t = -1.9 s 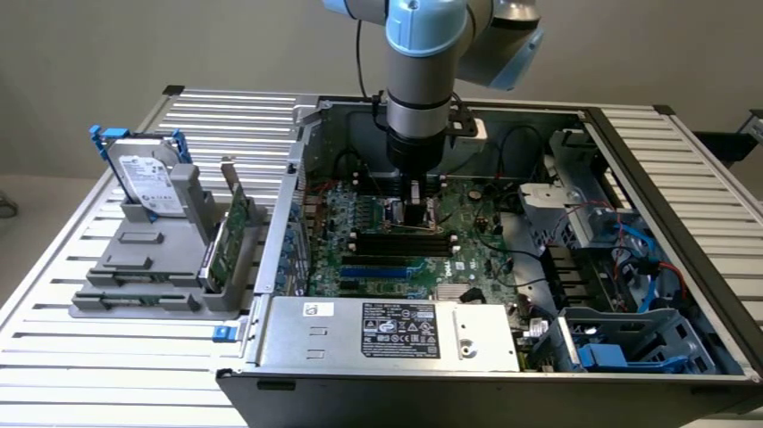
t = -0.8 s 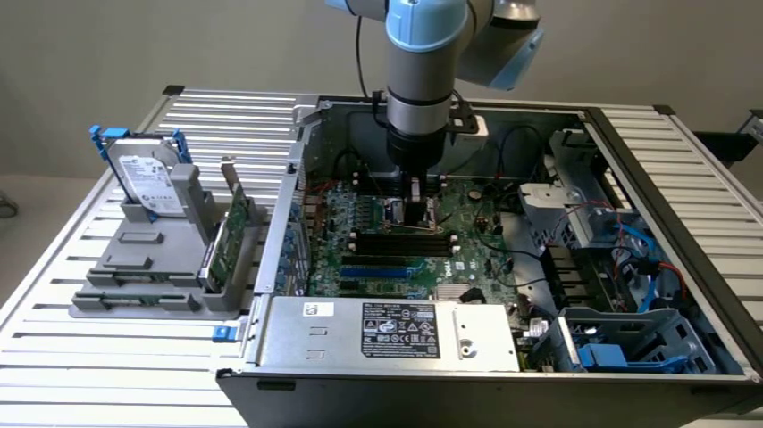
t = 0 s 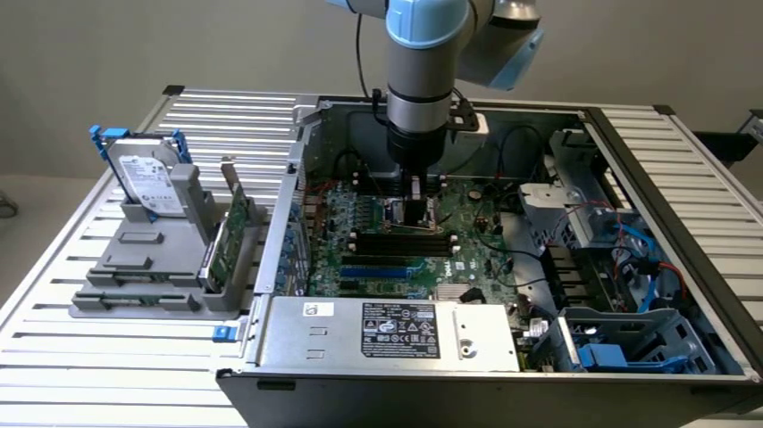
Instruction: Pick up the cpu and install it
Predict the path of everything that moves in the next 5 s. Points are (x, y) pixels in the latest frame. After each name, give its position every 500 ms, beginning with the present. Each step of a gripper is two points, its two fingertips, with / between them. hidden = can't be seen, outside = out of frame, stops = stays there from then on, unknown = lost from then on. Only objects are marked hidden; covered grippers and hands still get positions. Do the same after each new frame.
gripper: (410, 223)/(409, 197) (411, 222)/(409, 197) (411, 219)/(409, 193) (411, 212)/(410, 194) (412, 202)/(411, 196) (412, 195)/(412, 194) (414, 193)/(414, 192) (421, 191)/(421, 191) (432, 189)/(432, 189) (444, 185)/(444, 184) (455, 180)/(455, 180)

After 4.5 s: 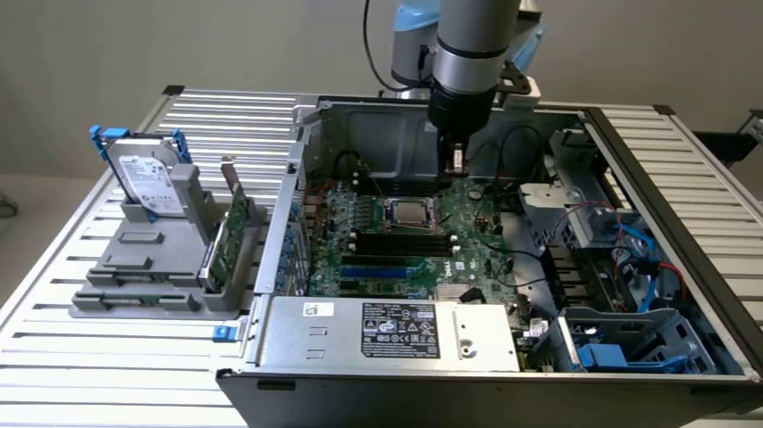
gripper: (444, 185)/(444, 184) (455, 180)/(455, 180) (469, 178)/(469, 178) (472, 181)/(472, 181) (471, 185)/(471, 185) (473, 179)/(473, 179) (477, 176)/(477, 176) (480, 183)/(480, 183) (479, 189)/(479, 189) stops

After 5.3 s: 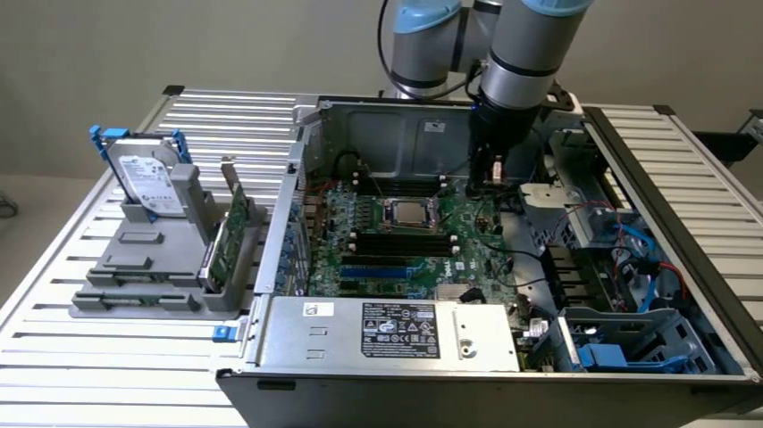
metal CPU retention plate: (446, 204) (443, 204) (440, 202) (435, 201) (428, 205) (421, 208) (414, 212) stops
gripper: (472, 192)/(472, 192) (464, 191)/(464, 191) (455, 190)/(455, 190) (447, 189)/(447, 189) (437, 187)/(437, 187) (425, 185)/(425, 185) (411, 184)/(411, 184) (395, 185)/(395, 184) (381, 186)/(381, 186) stops

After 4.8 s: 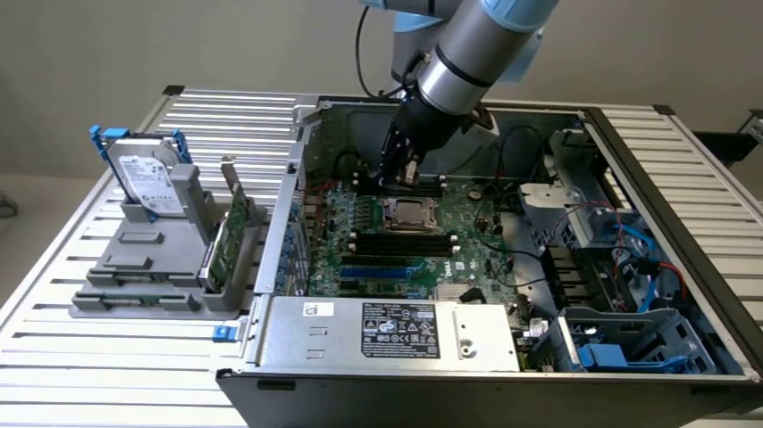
gripper: (377, 189)/(377, 189) (379, 193)/(379, 192) (380, 196)/(380, 196) (382, 201)/(382, 200) (383, 205)/(383, 205) stops

